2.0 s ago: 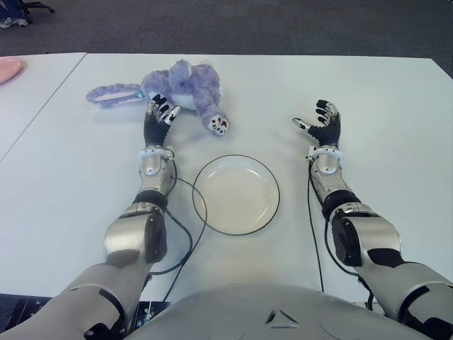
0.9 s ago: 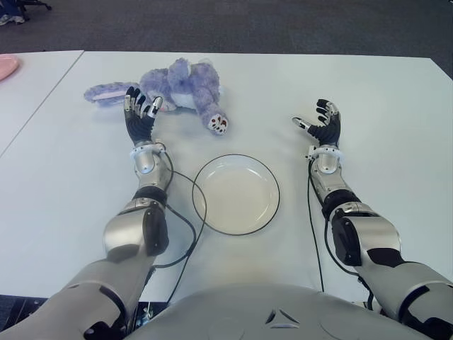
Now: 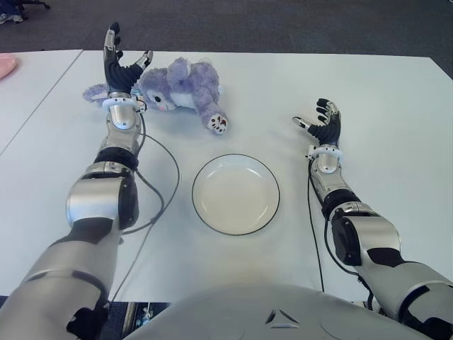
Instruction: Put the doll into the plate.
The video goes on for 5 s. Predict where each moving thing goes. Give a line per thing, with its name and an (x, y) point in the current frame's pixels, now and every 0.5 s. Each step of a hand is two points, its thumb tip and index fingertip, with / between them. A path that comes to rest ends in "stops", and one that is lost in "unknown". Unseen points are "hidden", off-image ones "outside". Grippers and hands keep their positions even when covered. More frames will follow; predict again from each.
left robot hand: (151, 52)/(115, 24) (144, 57)/(108, 22) (145, 67)/(122, 24) (140, 94)/(131, 53) (136, 121)/(141, 83) (137, 135)/(150, 100) (147, 131)/(156, 98) (149, 126)/(157, 94) (141, 120)/(144, 88) (120, 113)/(117, 78) (119, 102)/(112, 82)

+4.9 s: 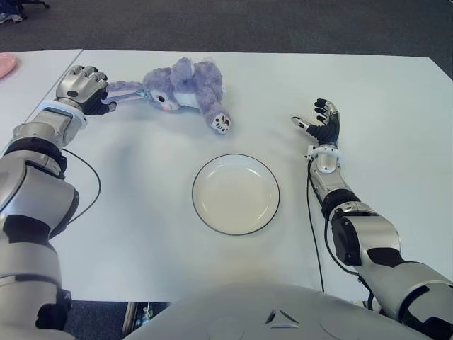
purple plush rabbit: (180, 91) (180, 91) (180, 91) (180, 91) (180, 91) (180, 91) (180, 91) (180, 91) (178, 92) (169, 96) (151, 103)
left robot hand: (115, 105)/(108, 85) (136, 91)/(129, 68) (157, 78)/(150, 51) (175, 68)/(168, 37) (188, 66)/(183, 35) (199, 69)/(195, 40) (211, 82)/(211, 57) (211, 88)/(212, 64) (209, 91)/(208, 73) (204, 92)/(199, 76) (188, 89)/(185, 79)

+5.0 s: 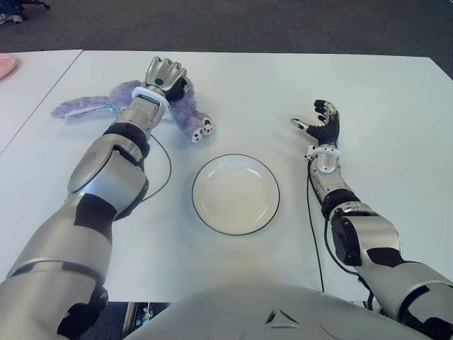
purple plush rabbit: (151, 103) (150, 106) (148, 108) (175, 109) (189, 108) stops
left robot hand: (188, 89)/(185, 79) (186, 89)/(187, 79) (185, 90)/(189, 79) (211, 93)/(220, 84) (244, 97)/(254, 91) (255, 103)/(265, 98) (258, 107)/(269, 103) (244, 95)/(257, 88) (216, 76)/(222, 35) (204, 74)/(206, 19) (198, 77)/(196, 19)

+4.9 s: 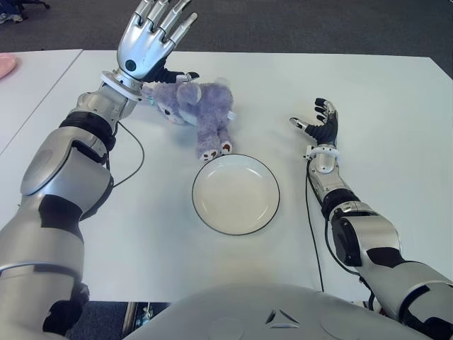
purple plush rabbit: (191, 108) (191, 108) (189, 104) (190, 102) (191, 101) (191, 101) (192, 100) (191, 101) (189, 101) (187, 100) (182, 98)
left robot hand: (198, 75)/(196, 15) (194, 86)/(193, 43) (191, 90)/(193, 60) (191, 96)/(192, 69) (192, 102)/(191, 77) (189, 103)/(190, 77) (187, 102)/(191, 80) (186, 101)/(192, 85) (186, 100)/(193, 86) (184, 99)/(192, 86) (179, 94)/(188, 82)

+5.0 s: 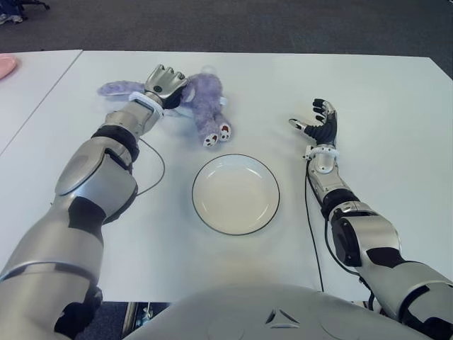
purple plush rabbit: (182, 98) (177, 95) (188, 84) (200, 79) (216, 84) (229, 94) (236, 110) (239, 124) (239, 140) (242, 149) (246, 160)
left robot hand: (179, 95)/(188, 83) (178, 86)/(187, 74) (189, 75)/(201, 61) (197, 69)/(212, 54) (206, 75)/(224, 59) (212, 85)/(234, 69) (213, 99)/(237, 83) (212, 113)/(237, 98) (210, 128)/(236, 113) (215, 136)/(240, 122) (220, 144)/(245, 131)

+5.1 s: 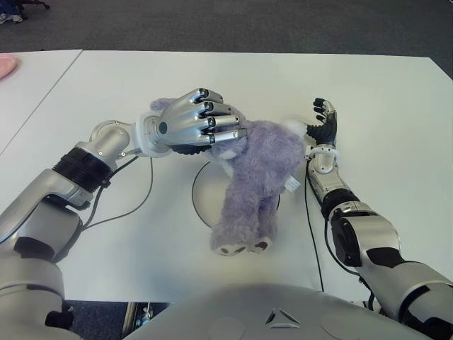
purple plush rabbit: (246, 163) (243, 178) (241, 190) (240, 194) (242, 195) (240, 194) (237, 193) stops
left robot hand: (221, 146)/(246, 133) (225, 158)/(251, 147) (227, 166)/(255, 156) (227, 172)/(256, 161) (231, 176)/(259, 161) (222, 176)/(259, 152) (217, 158)/(244, 117) (219, 133)/(227, 72) (213, 117)/(202, 41) (195, 89)/(169, 27) (187, 80)/(156, 38)

